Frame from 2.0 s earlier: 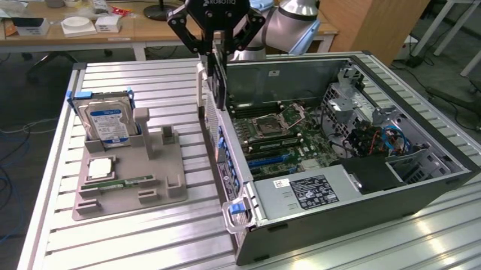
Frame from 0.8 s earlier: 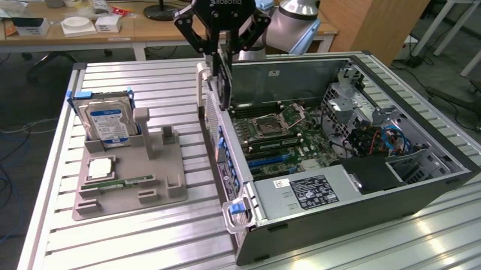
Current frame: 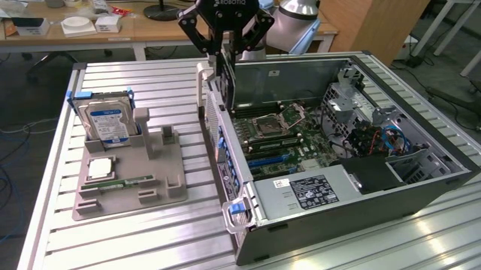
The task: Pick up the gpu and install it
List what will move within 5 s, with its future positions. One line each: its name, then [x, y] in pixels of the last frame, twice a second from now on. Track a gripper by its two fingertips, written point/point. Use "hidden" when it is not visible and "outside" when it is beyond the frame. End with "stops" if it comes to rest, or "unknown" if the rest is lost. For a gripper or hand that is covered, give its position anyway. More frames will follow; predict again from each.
graphics card: [227, 78] [229, 77] [231, 77] [233, 77] [235, 77] [237, 77] [239, 76] [241, 76] [243, 76] [245, 76] [247, 76]
gripper: [228, 74]/[218, 75] [230, 74]/[220, 75] [232, 74]/[222, 75] [234, 74]/[224, 75] [236, 74]/[226, 75] [238, 74]/[229, 75] [240, 74]/[231, 74] [242, 74]/[233, 74] [244, 74]/[235, 74] [246, 73]/[237, 74] [248, 73]/[239, 74]

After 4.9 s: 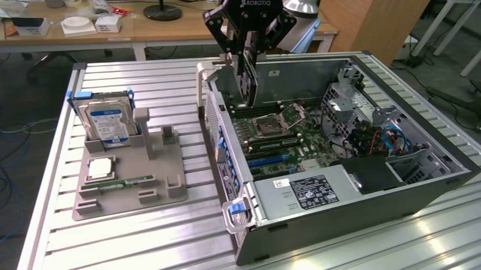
graphics card: [247, 76] [248, 76] [251, 76] [252, 76] [254, 76] [256, 76] [258, 76] [260, 76] [262, 75] [264, 75] [266, 75]
gripper: [248, 73]/[239, 74] [250, 73]/[241, 74] [252, 73]/[242, 74] [253, 73]/[244, 74] [255, 73]/[246, 74] [257, 73]/[248, 74] [259, 73]/[250, 74] [261, 73]/[252, 74] [263, 73]/[253, 74] stops

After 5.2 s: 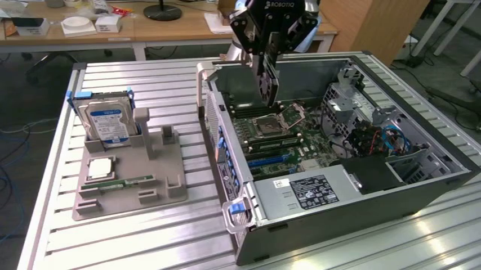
graphics card: [267, 75] [269, 75] [271, 75] [273, 75] [275, 75] [277, 75] [280, 75] [282, 74] [284, 74] stops
gripper: [267, 73]/[258, 74] [268, 73]/[260, 74] [270, 73]/[261, 74] [272, 73]/[263, 74] [274, 73]/[265, 74] [276, 73]/[267, 74] [279, 73]/[270, 74] [282, 73]/[273, 73] [284, 73]/[276, 73] stops

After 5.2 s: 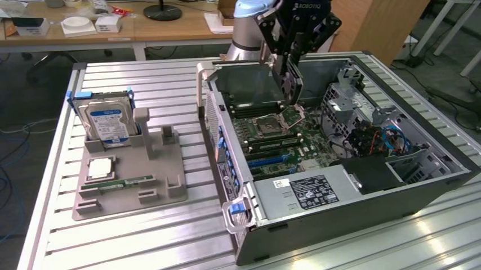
graphics card: [288, 74] [290, 74] [292, 73] [293, 73] [295, 73] [297, 73] [299, 73] [299, 73] stops
gripper: [288, 73]/[280, 73] [290, 73]/[281, 73] [292, 73]/[283, 73] [293, 73]/[285, 74] [295, 73]/[286, 74] [297, 73]/[288, 74] [298, 73]/[290, 74] [300, 73]/[292, 74] stops

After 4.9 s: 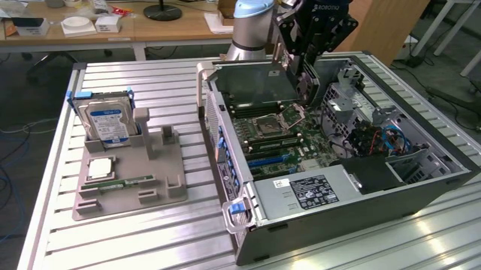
graphics card: [303, 73] [304, 73] [305, 73] [306, 73] [308, 72] [309, 72] [310, 72] stops
gripper: [303, 73]/[295, 73] [304, 73]/[296, 73] [306, 72]/[297, 73] [307, 72]/[299, 73] [309, 72]/[301, 73] [310, 72]/[302, 73] [311, 72]/[303, 73] [311, 72]/[303, 73] [312, 72]/[304, 73] [315, 72]/[307, 72] [317, 72]/[309, 72]

